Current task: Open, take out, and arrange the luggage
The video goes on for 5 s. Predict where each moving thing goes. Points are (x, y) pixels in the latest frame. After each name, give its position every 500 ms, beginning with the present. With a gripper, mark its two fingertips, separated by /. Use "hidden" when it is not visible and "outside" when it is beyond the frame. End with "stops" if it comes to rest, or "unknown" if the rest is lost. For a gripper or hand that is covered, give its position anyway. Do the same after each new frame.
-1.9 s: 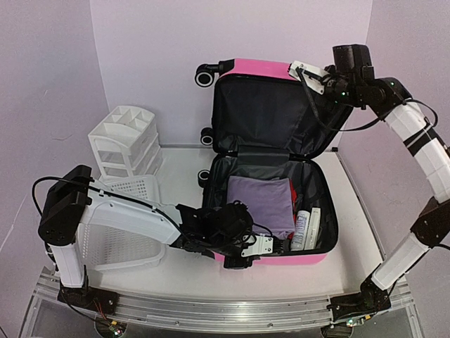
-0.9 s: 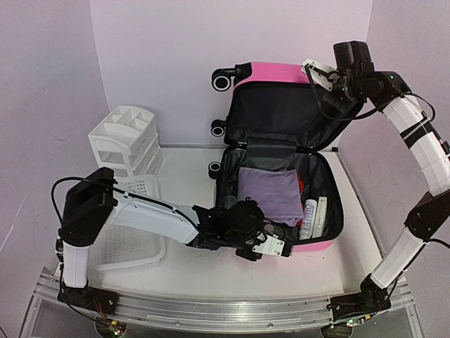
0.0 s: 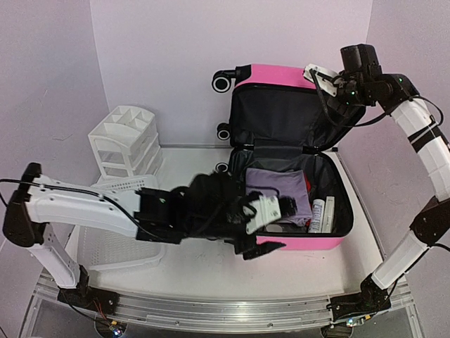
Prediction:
pink suitcase: (290, 159) (290, 159) (290, 159) (290, 159) (289, 160) (289, 159) (287, 158) (289, 159) (291, 160) (302, 168) (331, 175)
folded purple shirt: (278, 196) (278, 196) (278, 196) (278, 196) (278, 196) (278, 196) (278, 196) (278, 196) (275, 200) (272, 207) (290, 201)
red teddy bear shirt: (283, 197) (283, 197) (283, 197) (283, 197) (283, 197) (283, 197) (283, 197) (283, 197) (282, 202) (281, 211) (297, 210)
robot's left gripper: (276, 209)/(283, 243) (210, 108)/(236, 118) (225, 118)/(244, 129) (230, 98)/(237, 100) (227, 95)/(229, 96) (226, 95)/(228, 95) (225, 96)/(226, 96) (223, 124)/(239, 127) (188, 198)/(203, 192) (216, 235)/(233, 223) (229, 201)/(243, 195)
robot's right gripper: (333, 95)/(333, 95) (333, 95)/(333, 95) (332, 95)/(332, 95) (332, 98)/(332, 98) (347, 146)/(372, 126) (346, 159)/(369, 161) (340, 120)/(355, 120) (350, 112)/(352, 112) (354, 112)/(358, 112) (376, 128)/(380, 129) (414, 153)/(418, 156)

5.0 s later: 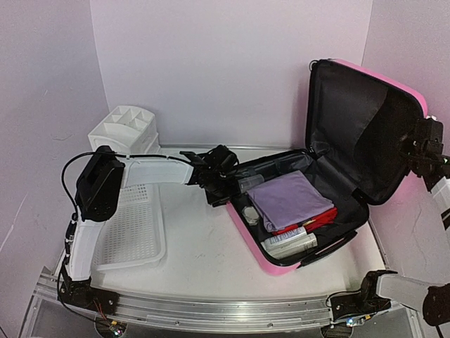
pink suitcase: (330, 175) (348, 178) (354, 180) stops
white perforated basket: (122, 223) (122, 223) (122, 223) (122, 223) (122, 223) (122, 223) (122, 223) (122, 223) (141, 223) (157, 223) (167, 226)
folded purple shirt: (289, 201) (300, 197) (307, 197) stops
red teddy bear shirt: (297, 210) (305, 206) stops
robot's left gripper: (227, 203)/(241, 197) (244, 190)/(258, 188) (254, 185)/(269, 184) (253, 186)/(269, 185) (246, 169)/(263, 171) (211, 168)/(230, 174) (145, 196)/(173, 200) (156, 212)/(170, 212) (180, 229)/(185, 230) (188, 244)/(191, 248) (191, 258)/(197, 276)
robot's right gripper: (413, 152)/(417, 154) (431, 176)/(435, 179) (439, 194)/(442, 198) (430, 185)/outside outside (408, 196)/(434, 205) (355, 162)/(364, 174) (351, 164)/(358, 183) (317, 186)/(333, 198) (309, 200)/(332, 205) (311, 204)/(335, 208)

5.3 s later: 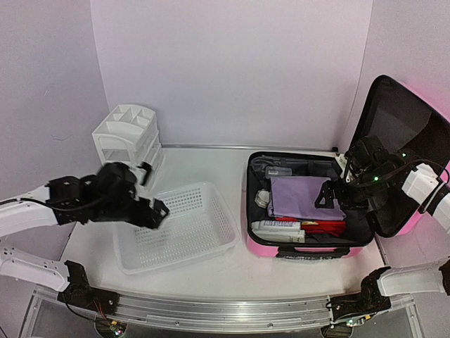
white perforated basket: (174, 227) (174, 227) (181, 224) (185, 221) stops
robot's left gripper: (142, 207)/(169, 214) (104, 231)/(125, 222) (128, 214)/(140, 212) (134, 203)/(153, 202) (109, 179)/(137, 178) (97, 170)/(127, 174) (95, 171)/(124, 176) (95, 171)/(124, 176) (95, 172)/(125, 176) (97, 173)/(126, 177) (98, 175)/(127, 179)
robot's right gripper: (316, 205)/(340, 207) (313, 204)/(337, 208) (301, 212)/(324, 216) (273, 201)/(301, 192) (267, 201)/(285, 193) (266, 207)/(280, 201) (269, 205)/(281, 200) (273, 205)/(281, 202) (277, 203)/(278, 202) (284, 195)/(285, 195) (284, 195)/(285, 195)

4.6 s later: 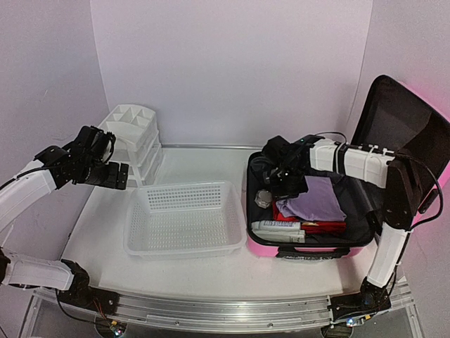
folded purple shirt: (309, 197) (309, 197) (309, 197) (308, 197) (310, 198) (311, 196) (284, 190) (256, 197) (228, 206) (197, 223) (191, 227)
robot's right gripper: (284, 197)/(285, 197) (283, 196)/(284, 196) (279, 198)/(283, 198) (281, 198)/(283, 198) (286, 196)/(286, 196) (292, 185)/(292, 186) (275, 168)/(275, 169) (228, 170)/(228, 170) (186, 190)/(186, 190) (167, 210)/(168, 210) (160, 218)/(160, 218)

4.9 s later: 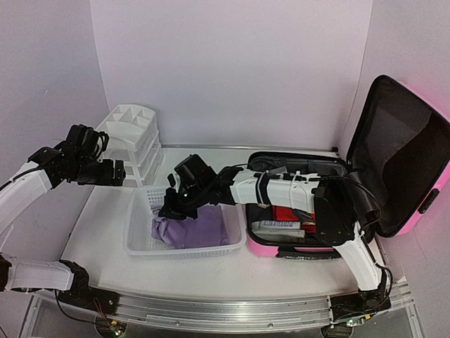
robot's right gripper: (160, 216)/(161, 217) (153, 231)/(158, 232) (148, 237)/(166, 238) (230, 180)/(260, 173) (276, 204)/(299, 191) (269, 195)/(287, 189) (275, 195)/(286, 191) (280, 193)/(284, 192) (275, 192)/(284, 193) (281, 192)/(282, 192) (284, 190)/(285, 190)

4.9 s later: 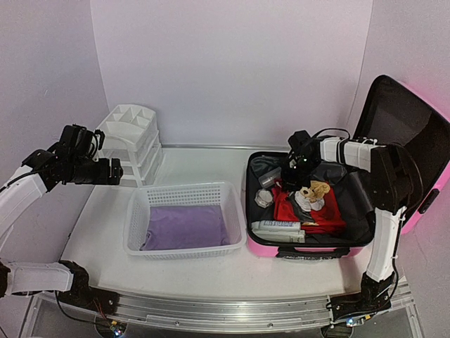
robot's left gripper: (93, 173)/(121, 172) (93, 173)/(121, 173) (97, 175)/(124, 175) (107, 183)/(133, 176) (108, 177)/(135, 174) (109, 180)/(135, 182) (108, 179)/(134, 183) (106, 183)/(132, 188) (106, 183)/(132, 188) (105, 186)/(131, 190) (105, 187)/(131, 191)
robot's right gripper: (284, 190)/(285, 191) (281, 189)/(287, 191) (277, 186)/(299, 190) (286, 193)/(310, 191) (275, 184)/(299, 188) (273, 183)/(294, 187) (266, 199)/(292, 198) (270, 216)/(293, 215) (275, 207)/(295, 207) (273, 210)/(296, 210) (273, 215)/(296, 214)

